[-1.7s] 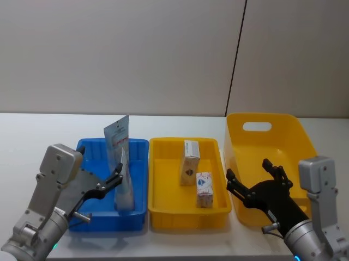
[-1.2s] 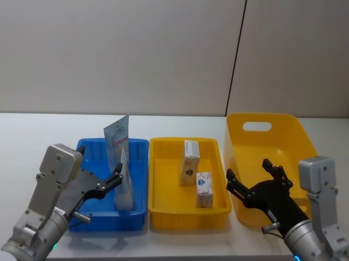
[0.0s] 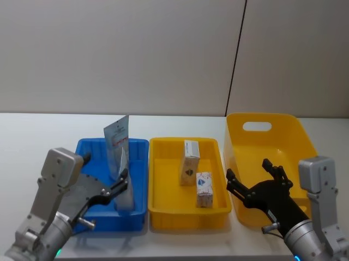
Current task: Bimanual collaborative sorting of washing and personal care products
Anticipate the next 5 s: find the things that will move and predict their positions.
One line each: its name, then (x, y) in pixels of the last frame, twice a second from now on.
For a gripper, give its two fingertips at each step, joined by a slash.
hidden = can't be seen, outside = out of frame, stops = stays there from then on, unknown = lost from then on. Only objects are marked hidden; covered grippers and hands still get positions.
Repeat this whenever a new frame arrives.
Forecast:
blue and white tube: (124, 183) (124, 183) (124, 183) (124, 183) (124, 183) (124, 183) (124, 182) (125, 180) (124, 175) (122, 159) (131, 140)
robot's left gripper: (90, 155)/(125, 171) (81, 172)/(119, 184) (90, 181)/(128, 193) (107, 180)/(141, 194) (110, 175)/(141, 189) (108, 167)/(138, 180) (117, 167)/(141, 177) (124, 169)/(136, 174) (125, 168)/(132, 171) (120, 143)/(126, 146) (128, 119)/(134, 124)

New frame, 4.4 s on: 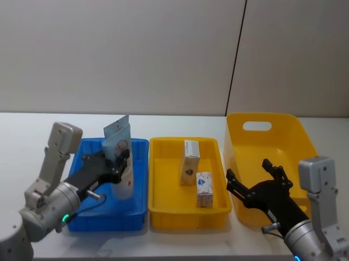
blue and white tube: (120, 163) (129, 144) (140, 134) (150, 136) (153, 137) stops
robot's left gripper: (120, 148)/(127, 151) (125, 122)/(132, 127) (142, 118)/(148, 123) (152, 121)/(157, 126) (155, 122)/(160, 127) stops
robot's right gripper: (229, 170)/(264, 160) (229, 170)/(264, 160) (229, 170)/(264, 160) (224, 169)/(258, 157) (202, 171)/(234, 154) (180, 182)/(211, 158) (166, 179)/(197, 154) (149, 177)/(180, 151) (140, 168)/(172, 145) (138, 160)/(162, 144) (138, 157)/(158, 144)

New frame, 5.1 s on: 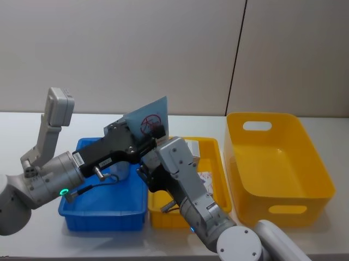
blue and white tube: (151, 139) (166, 132) (208, 115) (263, 103) (290, 113) (310, 128) (307, 151) (292, 161) (287, 164) stops
robot's left gripper: (156, 120)/(163, 128) (151, 115)/(169, 134) (149, 113)/(170, 136) (149, 114)/(170, 136) (149, 114)/(170, 136) (149, 113)/(170, 136) (149, 114)/(170, 136) (149, 114)/(170, 136) (149, 114)/(170, 136) (147, 115)/(169, 137) (138, 126)/(163, 147)
robot's right gripper: (138, 157)/(159, 144) (153, 150)/(174, 138) (191, 131)/(213, 122) (244, 114)/(267, 109) (280, 128)/(304, 125) (290, 149)/(314, 146) (292, 156)/(318, 153) (288, 159)/(325, 155) (287, 159)/(324, 155) (282, 151)/(320, 149) (270, 152)/(306, 148)

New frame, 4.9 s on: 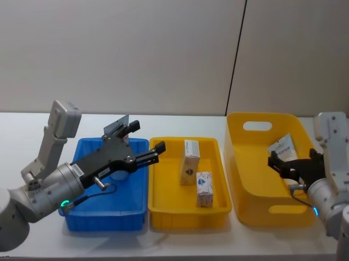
robot's left gripper: (140, 124)/(164, 145) (127, 134)/(155, 154) (112, 141)/(142, 160) (94, 146)/(128, 164) (85, 148)/(120, 166) stops
robot's right gripper: (274, 152)/(310, 148) (254, 156)/(290, 150) (237, 164)/(272, 155) (228, 170)/(264, 159) (228, 170)/(263, 160) (223, 176)/(258, 163) (217, 189)/(250, 174) (204, 198)/(237, 183) (192, 199)/(225, 184) (188, 194)/(220, 181) (187, 195)/(217, 183)

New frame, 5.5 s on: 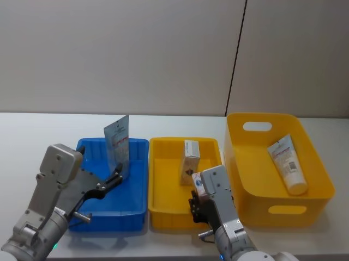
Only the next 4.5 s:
pink patterned small box: (202, 189) (202, 183) (217, 163) (244, 132) (270, 102) (297, 112) (300, 131) (282, 182) (267, 196) (265, 196)
robot's right gripper: (193, 193)/(210, 187) (196, 189)/(208, 184) (199, 162)/(211, 158) (221, 118)/(235, 118) (264, 98)/(278, 100) (293, 108)/(307, 110) (293, 130)/(307, 131) (284, 147)/(304, 146) (276, 151)/(310, 150) (276, 135)/(312, 135)

